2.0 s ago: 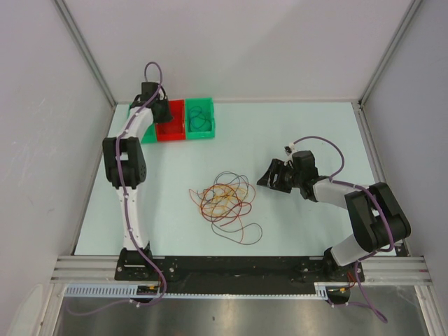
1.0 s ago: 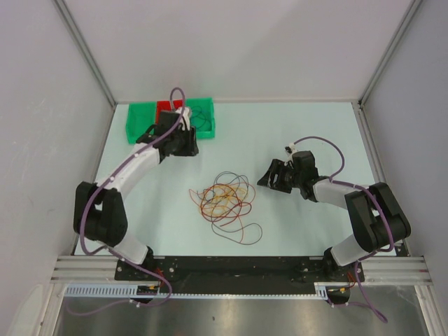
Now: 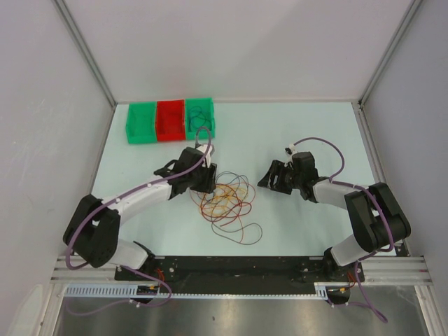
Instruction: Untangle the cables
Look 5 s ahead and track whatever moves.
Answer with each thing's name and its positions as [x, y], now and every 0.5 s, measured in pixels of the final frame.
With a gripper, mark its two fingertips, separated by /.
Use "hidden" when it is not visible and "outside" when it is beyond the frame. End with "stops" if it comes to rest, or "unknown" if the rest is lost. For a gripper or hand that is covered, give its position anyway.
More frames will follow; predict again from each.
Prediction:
red cable: [225, 204] [225, 199] [226, 194] [226, 189] [225, 161] [220, 158] [215, 164] [214, 161] [212, 158] [211, 155] [209, 152]
robot's left gripper: [204, 184]/[215, 187] [207, 187]/[215, 189] [212, 189]/[212, 189] [216, 159]/[216, 159] [215, 104]/[215, 104] [215, 120]/[215, 120] [194, 124]/[194, 124] [193, 121]/[193, 121] [190, 112]/[190, 112] [187, 110]/[187, 110] [184, 105]/[184, 105]
robot's right gripper: [259, 184]/[270, 187] [259, 184]/[270, 187] [259, 184]/[270, 187] [259, 184]/[270, 187] [259, 184]/[271, 187] [259, 183]/[270, 186] [240, 188]/[253, 185] [235, 188]/[249, 187] [230, 179]/[242, 176] [226, 173]/[235, 170] [229, 171]/[229, 171]

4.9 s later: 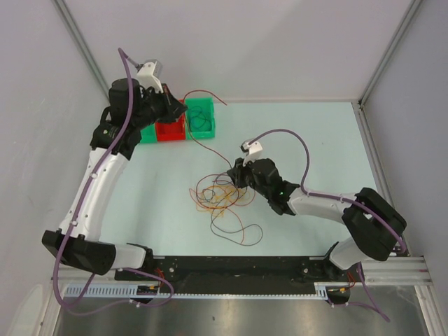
red cable: [210, 153] [210, 149] [224, 150] [230, 134] [221, 90] [208, 126] [207, 134] [208, 138] [209, 139] stops
orange cable: [224, 205] [224, 205] [226, 201] [227, 195] stops
yellow cable: [221, 198] [222, 197] [226, 193] [227, 183] [223, 172] [223, 175] stops
dark brown cable: [233, 215] [233, 215] [234, 214] [235, 210] [230, 182] [230, 189] [230, 190] stops
dark blue cable: [224, 186] [224, 186] [227, 185] [229, 180] [228, 169] [228, 173] stops
robot's left gripper: [186, 107]/[186, 107] [175, 110]/[178, 110] [158, 124]/[178, 123] [167, 117]/[183, 124] [170, 113]/[186, 126] [190, 97]/[206, 118] [203, 96]/[222, 118] [221, 104]/[222, 105] [219, 98]/[224, 104] [219, 101]/[225, 108] [221, 102]/[221, 102]
robot's right gripper: [228, 171]/[230, 170] [226, 158]/[226, 158] [235, 126]/[235, 126] [246, 86]/[246, 86] [237, 39]/[237, 39] [218, 77]/[218, 77] [222, 82]/[222, 82] [222, 89]/[222, 89] [221, 95]/[221, 95] stops

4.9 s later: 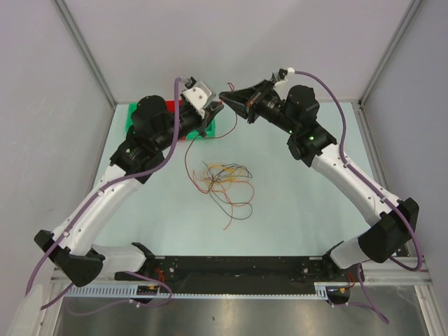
red cable: [208, 140] [206, 145] [197, 142] [200, 141] [204, 144] [208, 146] [210, 148] [213, 148] [213, 147] stops
robot's left gripper: [223, 105]/[223, 105] [217, 97]/[217, 97] [202, 79]/[202, 79] [203, 85]/[203, 85] [206, 88]/[206, 88] [210, 93]/[210, 93] [213, 97]/[213, 97] [217, 96]/[217, 96] [216, 92]/[216, 92] stops
robot's right gripper: [220, 96]/[220, 96] [217, 94]/[217, 97] [211, 127]/[217, 136] [229, 135]/[244, 132] [217, 135]/[237, 119] [212, 121]/[233, 100] [216, 117]/[231, 96] [201, 134]/[213, 111] [195, 136]/[208, 117] [196, 137]/[212, 118] [237, 124]/[256, 103]

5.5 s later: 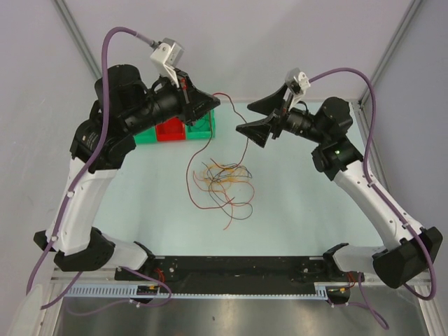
red cable: [217, 154] [218, 159] [216, 164] [217, 165] [215, 164] [219, 159] [227, 148] [236, 140] [237, 145] stops
robot's left gripper: [219, 100]/[219, 100] [223, 107]/[223, 107] [226, 106]/[226, 106] [223, 106]/[223, 106] [222, 105]/[222, 105] [209, 103]/[226, 110] [192, 117]/[210, 125] [227, 123]/[243, 135] [240, 123]/[251, 131] [241, 121]/[250, 129] [236, 119]/[251, 132]
robot's right gripper: [236, 127]/[247, 106] [224, 136]/[230, 114] [213, 145]/[219, 123] [209, 138]/[214, 126] [210, 132]/[210, 132] [211, 130]/[211, 130] [233, 113]/[233, 113] [244, 110]/[244, 110] [242, 116]/[242, 116] [243, 116]/[243, 116] [239, 119]/[239, 119]

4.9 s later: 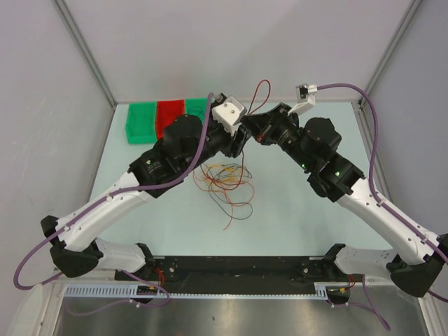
red cable: [236, 143] [230, 152] [222, 147] [201, 125] [180, 102] [159, 80] [154, 81] [150, 83] [146, 86] [155, 88] [162, 92]
robot's left gripper: [238, 119]/[252, 131] [239, 124]/[244, 128] [233, 121]/[233, 121] [181, 93]/[181, 93] [153, 75]/[153, 75] [146, 58]/[146, 58] [143, 58]/[143, 58] [139, 66]/[139, 66] [130, 70]/[130, 70] [142, 73]/[142, 73] [151, 75]/[151, 75]
robot's right gripper: [241, 117]/[241, 117] [237, 121]/[237, 121] [237, 120]/[249, 122] [269, 136]/[284, 143] [267, 177]/[283, 180] [263, 174]/[278, 176] stops

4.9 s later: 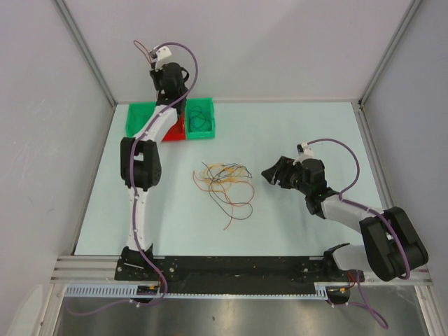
red cable: [161, 90] [164, 100] [167, 109] [169, 113] [170, 116] [169, 117] [168, 116] [171, 115] [177, 115] stops
robot's left gripper: [151, 73]/[151, 73] [153, 86]/[153, 86] [163, 105]/[163, 105] [173, 114]/[173, 114] [177, 112]/[177, 112] [181, 120]/[181, 120] [182, 124]/[183, 123] [178, 124]/[184, 120] [174, 123]/[183, 116] [170, 118]/[180, 112] [171, 117]/[182, 114]

